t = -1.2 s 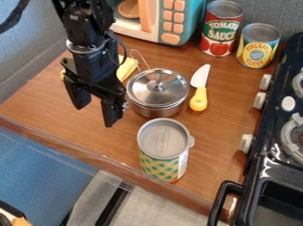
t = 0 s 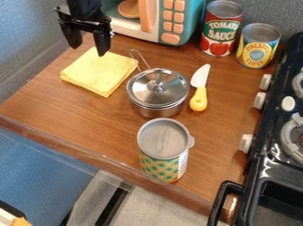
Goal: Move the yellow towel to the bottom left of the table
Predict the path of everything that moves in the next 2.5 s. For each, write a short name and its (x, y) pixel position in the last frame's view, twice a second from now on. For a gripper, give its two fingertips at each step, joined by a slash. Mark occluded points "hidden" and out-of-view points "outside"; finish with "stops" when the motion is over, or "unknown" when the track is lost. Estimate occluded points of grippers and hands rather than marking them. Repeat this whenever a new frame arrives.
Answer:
yellow towel: (99, 72) (99, 72) (97, 74) (72, 87) (54, 98) (44, 104)
black robot gripper: (75, 47)/(102, 55) (81, 59)/(107, 67) (83, 65)/(106, 74) (59, 77)/(81, 89) (40, 89)/(63, 100) (29, 97)/(53, 108)

